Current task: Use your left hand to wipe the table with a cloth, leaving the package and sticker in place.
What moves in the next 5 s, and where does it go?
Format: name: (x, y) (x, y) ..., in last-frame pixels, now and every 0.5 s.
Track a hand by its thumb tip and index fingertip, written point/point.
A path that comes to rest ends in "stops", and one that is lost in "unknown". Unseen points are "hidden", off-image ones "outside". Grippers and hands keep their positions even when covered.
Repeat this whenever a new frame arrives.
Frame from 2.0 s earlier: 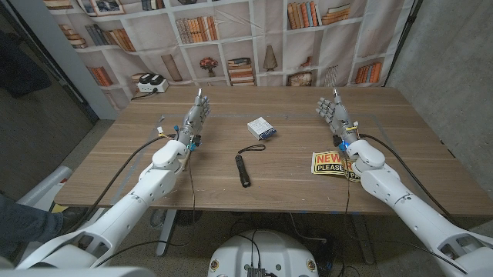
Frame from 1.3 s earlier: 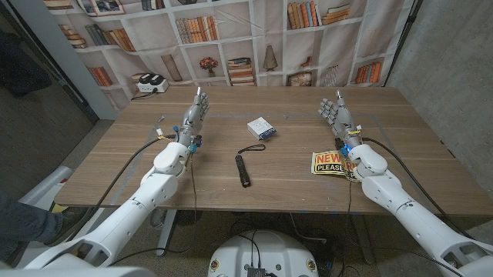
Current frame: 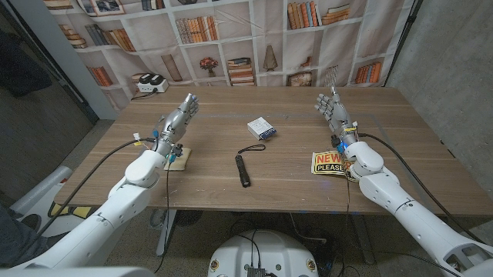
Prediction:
left hand: (190, 94)/(196, 96) (189, 101)/(191, 100) (190, 108)/(185, 104) (191, 115)/(181, 107) (194, 124)/(178, 111) (194, 131)/(177, 115) (190, 139)/(175, 120) (186, 146)/(173, 125) (180, 149)/(173, 129) (177, 154)/(173, 135) (176, 157)/(174, 140)
right hand: (333, 86)/(320, 95) (331, 87)/(318, 96) (329, 87)/(317, 96) (327, 88)/(315, 97) (325, 89)/(313, 98) (323, 89)/(311, 99) (319, 89)/(309, 99) (318, 89)/(307, 99) (316, 89)/(305, 100) stops

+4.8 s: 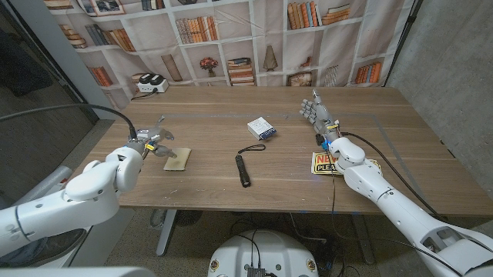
beige cloth: (178, 159) (178, 159) (178, 159) (178, 158) (179, 158) (180, 158) (177, 154) (178, 147) (182, 138) (188, 131) (203, 129)
left hand: (176, 156)/(173, 138) (176, 158)/(174, 141) (178, 161)/(178, 145) (181, 161)/(181, 149) (182, 160)/(183, 151) (182, 160)/(185, 152) (180, 155)/(183, 148) (181, 147)/(183, 140) (184, 139)/(187, 132) (191, 131)/(193, 124) (206, 129)/(208, 124)

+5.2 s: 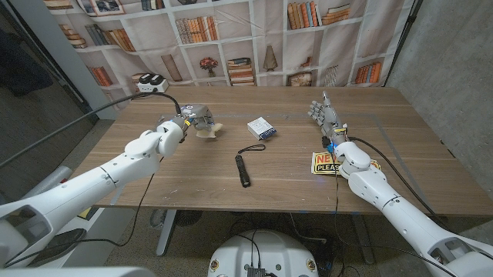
beige cloth: (209, 130) (216, 134) (218, 136) (219, 142) (215, 144) (213, 139) (219, 136) (219, 140) (215, 144) (213, 142) (221, 136)
left hand: (211, 130)/(214, 125) (217, 134)/(220, 129) (220, 137)/(223, 130) (220, 142)/(223, 136) (216, 145)/(219, 139) (215, 140)/(218, 134) (220, 137)/(223, 131) (221, 140)/(224, 134) (216, 144)/(220, 138) (215, 143)/(218, 137) (222, 136)/(225, 130)

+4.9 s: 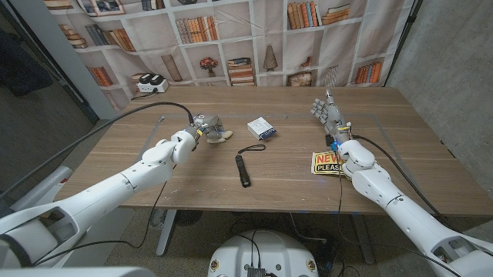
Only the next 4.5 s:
robot's left hand: (218, 135) (227, 134) (223, 138) (213, 143) (214, 140) (222, 132) (223, 135) (215, 142) (212, 144) (214, 139)

